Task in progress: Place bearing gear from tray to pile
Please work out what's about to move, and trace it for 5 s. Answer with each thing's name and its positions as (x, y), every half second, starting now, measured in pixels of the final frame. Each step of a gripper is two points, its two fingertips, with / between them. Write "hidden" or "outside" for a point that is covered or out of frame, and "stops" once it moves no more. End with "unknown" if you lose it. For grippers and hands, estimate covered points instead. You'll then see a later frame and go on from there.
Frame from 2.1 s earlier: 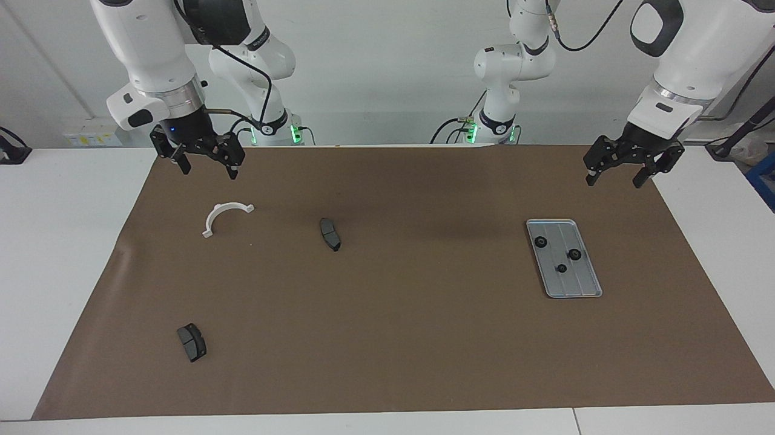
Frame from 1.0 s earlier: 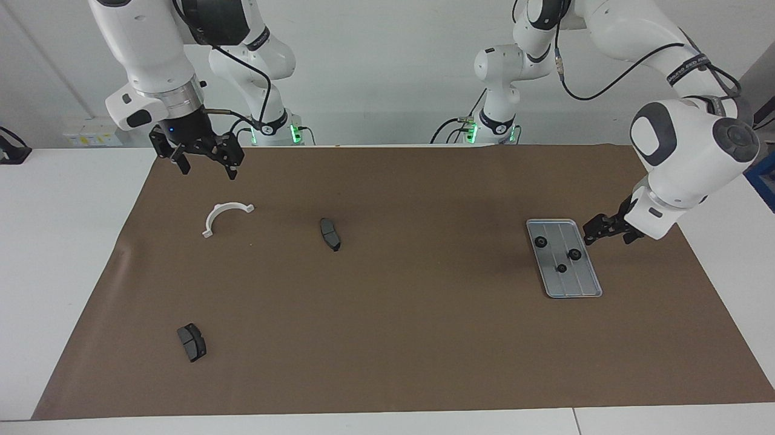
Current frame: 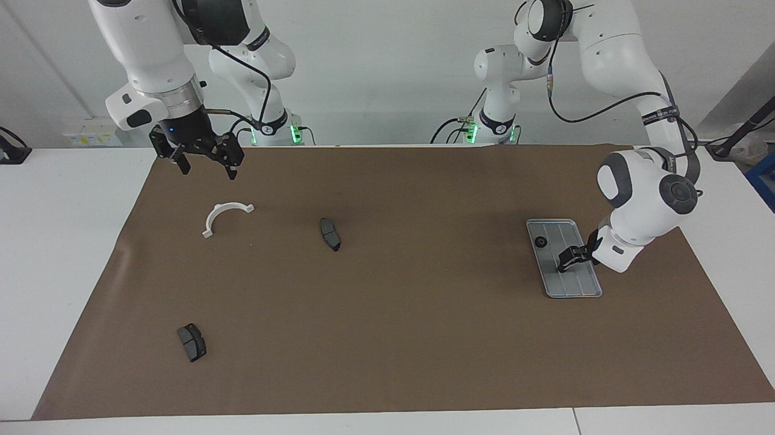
small black bearing gear: (562, 268) (562, 268) (562, 268) (561, 268) (559, 268) (560, 271) (552, 274) (474, 266) (426, 264) (419, 270) (419, 271)
robot's left gripper: (559, 268)/(585, 264) (554, 269)/(576, 265) (550, 269)/(567, 265) (550, 269)/(564, 266) (552, 268)/(562, 266) (558, 270)/(565, 269) (545, 273)/(552, 271) (465, 264)/(472, 260) (418, 263)/(425, 259) (407, 267)/(425, 257) (443, 269)/(466, 257)

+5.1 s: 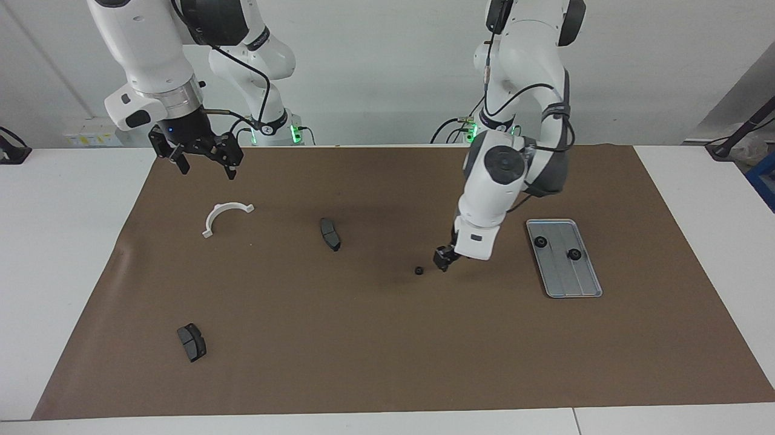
robot's left gripper: (459, 271)/(482, 259) (541, 269)/(566, 263) (566, 260)/(590, 258) (573, 260)/(596, 258) (568, 258)/(590, 256) (567, 258)/(589, 256) (559, 258)/(579, 255) (561, 257)/(578, 254) (564, 257)/(575, 255) (570, 259)/(581, 257) (577, 261)/(590, 259)
robot's right gripper: (188, 171)/(231, 175) (201, 172)/(244, 176) (221, 185)/(264, 186) (296, 213)/(336, 213) (349, 234)/(386, 233) (390, 251)/(424, 250) (404, 257)/(438, 255) (403, 269)/(432, 268) (409, 270)/(430, 268) (414, 271)/(431, 270) (416, 276)/(430, 275)

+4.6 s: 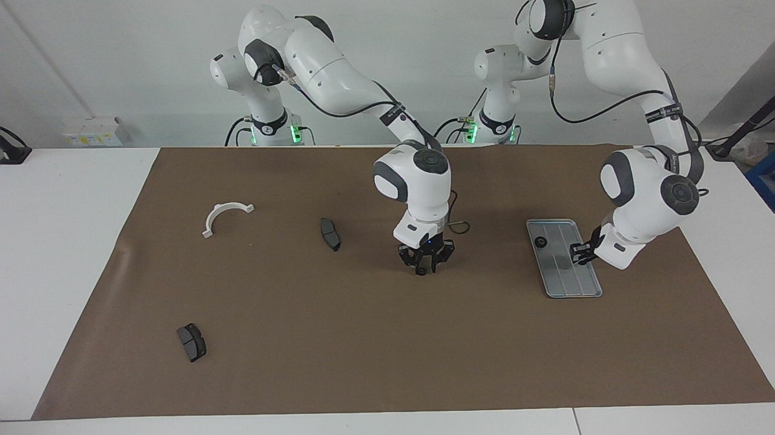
small black bearing gear: (421, 271) (423, 273) (423, 274) (367, 280) (311, 283) (273, 286) (242, 289) (239, 292) (247, 298) (253, 300) (253, 300)
black bearing gear: (581, 256) (579, 257) (568, 259) (514, 258) (453, 257) (419, 259) (395, 260) stops
robot's left gripper: (575, 261)/(587, 259) (575, 261)/(587, 259) (565, 262)/(577, 260) (539, 262)/(551, 258) (452, 262)/(463, 257) (406, 265)/(417, 260) (390, 266)/(405, 258) (424, 269)/(446, 256) (530, 253)/(554, 248) (541, 245)/(563, 242) (531, 240)/(552, 237)
robot's right gripper: (417, 272)/(432, 271) (416, 276)/(429, 275) (418, 277)/(426, 276) (380, 292)/(389, 293) (307, 285)/(316, 286) (271, 287)/(280, 288) (234, 290)/(244, 290) (234, 294)/(243, 294) (243, 303)/(254, 302) (245, 300)/(281, 297) (313, 270)/(350, 268)

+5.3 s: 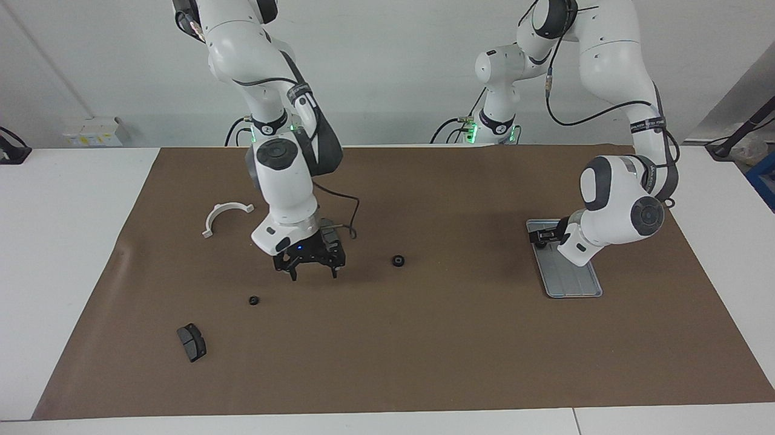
black bearing gear: (398, 260) (398, 260) (398, 260) (398, 260) (398, 260) (388, 263) (344, 265) (279, 264) (234, 269) (219, 271) (217, 272)
black bearing gear: (540, 242) (540, 242) (540, 242) (540, 242) (540, 242) (540, 243) (540, 245) (539, 249) (538, 254) stops
robot's right gripper: (348, 260)/(384, 259) (381, 263)/(415, 263) (387, 264)/(420, 262) (382, 263)/(413, 262) (392, 264)/(404, 264) (389, 266)/(401, 266) (332, 268)/(346, 269) (272, 265)/(285, 265) (218, 272)/(231, 271) (208, 274)/(221, 272) (207, 275)/(226, 273)

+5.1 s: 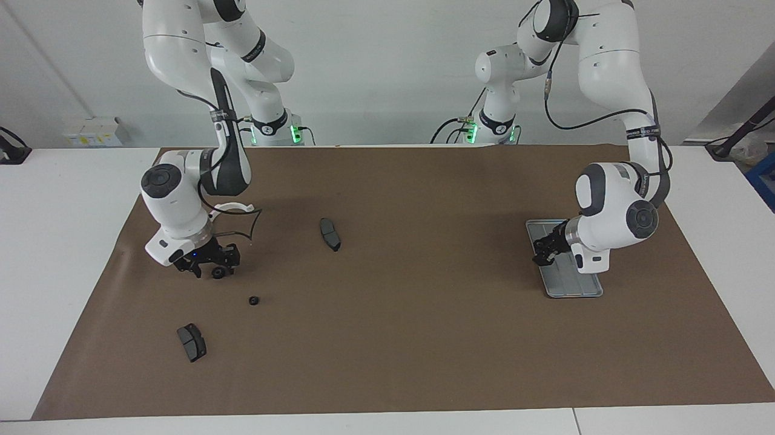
black bearing gear: (541, 259) (557, 266) (501, 266) (441, 264) (409, 266) stops
robot's left gripper: (537, 253)/(544, 243) (553, 263)/(559, 253) (503, 264)/(512, 255) (441, 265)/(451, 258) (409, 271)/(419, 264) (406, 276)/(426, 264) (472, 271)/(491, 256) (587, 225)/(612, 215) (604, 147)/(638, 138) (595, 122)/(632, 114) (601, 167)/(637, 161)
robot's right gripper: (201, 275)/(230, 272) (193, 271)/(231, 268) (202, 264)/(242, 263) (197, 247)/(239, 250) (197, 229)/(240, 233) (211, 221)/(253, 223) (268, 232)/(309, 232) (326, 250)/(364, 249) (374, 256)/(409, 254) (390, 258)/(424, 256) (393, 265)/(426, 262)

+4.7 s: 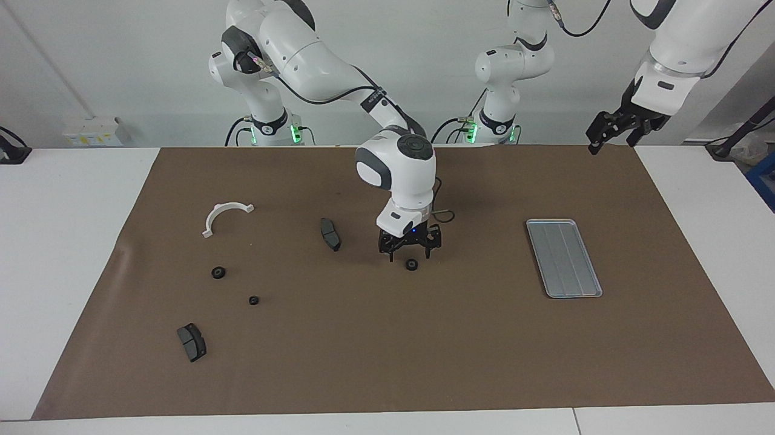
black bearing gear: (412, 263) (412, 263) (412, 263) (412, 263) (413, 264) (386, 278) (334, 287) (287, 283) (270, 277) (265, 271) (265, 266)
robot's left gripper: (595, 151)/(631, 143) (603, 168)/(639, 162) (600, 168)/(638, 162) (597, 171)/(636, 166) (584, 176)/(624, 173) (581, 180)/(620, 177) (580, 184)/(620, 182) (582, 194)/(622, 192) (588, 197)/(627, 194) (590, 196)/(630, 194) (599, 197)/(638, 193)
robot's right gripper: (392, 260)/(425, 257) (393, 268)/(427, 264) (393, 269)/(426, 265) (396, 270)/(426, 266) (407, 269)/(418, 268) (388, 280)/(401, 279) (323, 293)/(337, 293) (278, 287)/(292, 287) (262, 283)/(275, 283) (258, 275)/(272, 274) (259, 271)/(273, 270)

